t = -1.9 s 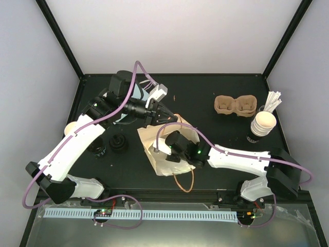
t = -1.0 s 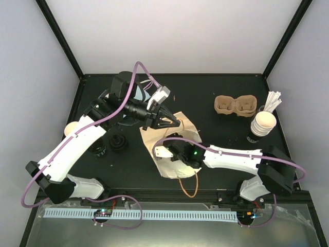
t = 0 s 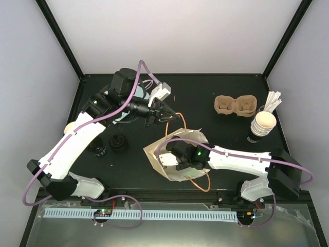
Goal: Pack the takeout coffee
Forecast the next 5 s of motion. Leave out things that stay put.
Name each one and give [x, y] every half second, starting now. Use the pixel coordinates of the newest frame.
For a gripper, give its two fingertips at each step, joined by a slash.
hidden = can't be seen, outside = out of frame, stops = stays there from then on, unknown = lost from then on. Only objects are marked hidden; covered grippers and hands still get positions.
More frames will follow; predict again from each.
brown paper bag: [177, 155] [179, 152] [181, 145] [182, 143] [174, 143] [168, 134] [164, 131] stops
robot's left gripper: [179, 118]/[179, 118] [178, 116]/[178, 116] [170, 107]/[170, 107] [175, 105]/[175, 105] [175, 103]/[175, 103] [170, 98]/[170, 98] [165, 96]/[165, 96] [163, 96]/[163, 96] [162, 99]/[162, 99] stops
robot's right gripper: [172, 155]/[172, 155] [171, 145]/[171, 145] [173, 133]/[173, 133] [175, 122]/[176, 120] [163, 121]/[173, 104] [172, 113]/[190, 95] [203, 97]/[226, 95] [204, 100]/[223, 102] [226, 100]/[243, 103] [229, 100]/[244, 102] [229, 104]/[241, 106]

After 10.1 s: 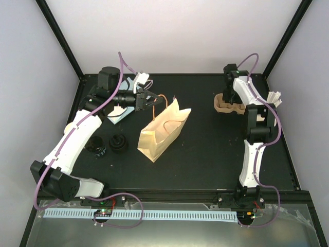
pulp cup carrier: [235, 103] [227, 107] [223, 125] stops
pulp cup carrier: [235, 104] [227, 108] [223, 126] stops
robot's left gripper: [161, 100]/[161, 100] [161, 100]/[161, 100] [161, 100]/[161, 100] [161, 100]/[161, 100] [158, 97]/[158, 97] [157, 97]/[157, 97] [157, 97]/[157, 97] [157, 97]/[157, 97] [157, 97]/[157, 97] [157, 97]/[157, 97] [151, 95]/[151, 95]
robot's right gripper: [231, 103]/[238, 103] [224, 105]/[231, 105] [218, 124]/[226, 124] [206, 123]/[214, 122] [199, 129]/[205, 128] [200, 131]/[203, 130] [201, 131]/[202, 130] [203, 128]/[203, 127] [207, 122]/[207, 122] [215, 110]/[215, 110] [210, 100]/[211, 100]

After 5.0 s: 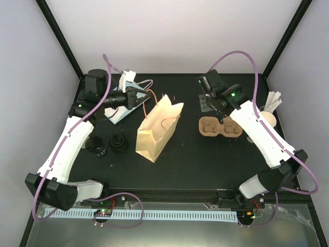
pulp cup carrier: [221, 127] [217, 139] [198, 154] [197, 156] [197, 156] [197, 156] [196, 155] [198, 156] stops
robot's right gripper: [210, 101]/[210, 101] [207, 137]/[207, 136] [181, 152]/[194, 148] [190, 154]/[205, 152] [188, 154]/[203, 155] [186, 153]/[200, 155] [185, 154]/[198, 156] [188, 153]/[202, 155] [188, 154]/[206, 157] [190, 155]/[206, 158] [192, 155]/[204, 158]

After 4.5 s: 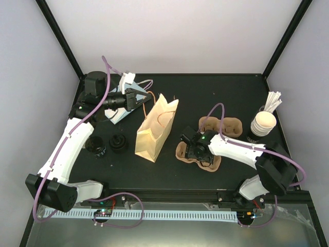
brown paper bag: [156, 128] [156, 128] [156, 128] [157, 128] [158, 126] [161, 125] [162, 127] [160, 129] [160, 124] stops
pulp cup carrier: [198, 156] [199, 157] [199, 157] [201, 134] [207, 123] [208, 144] [206, 160] [205, 155] [205, 154] stops
robot's left gripper: [150, 96]/[150, 96] [150, 96]/[150, 96] [150, 96]/[150, 96] [150, 97]/[150, 97] [155, 97]/[155, 97] [160, 97]/[160, 97] [159, 98]/[159, 98] [156, 98]/[156, 98] [156, 91]/[156, 91] [159, 95]/[159, 95] [160, 96]/[160, 96]
robot's right gripper: [190, 154]/[206, 158] [193, 155]/[204, 158] [196, 155]/[203, 157] [196, 132]/[204, 132] [204, 108]/[213, 108] [201, 102]/[209, 100] [197, 124]/[209, 123] [197, 149]/[211, 147] [196, 152]/[209, 150] [198, 154]/[209, 153] [199, 151]/[207, 150]

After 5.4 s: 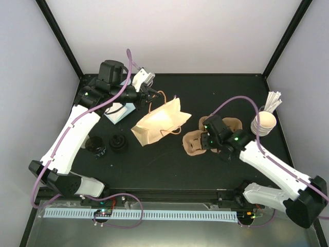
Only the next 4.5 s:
brown paper bag: [160, 122] [161, 123] [160, 125] [160, 125] [160, 125] [158, 124] [159, 125] [161, 124] [163, 122] [167, 120]
pulp cup carrier: [205, 141] [206, 132] [198, 124] [181, 122] [169, 124] [167, 122] [169, 124] [169, 124] [169, 123] [171, 123]
robot's right gripper: [202, 139]/[208, 139] [206, 128]/[213, 127] [198, 119]/[204, 116] [182, 115]/[185, 111] [168, 118]/[170, 116] [167, 118]/[170, 116] [169, 119]/[173, 117] [168, 121]/[173, 118] [173, 117]/[178, 114] [176, 116]/[182, 114]

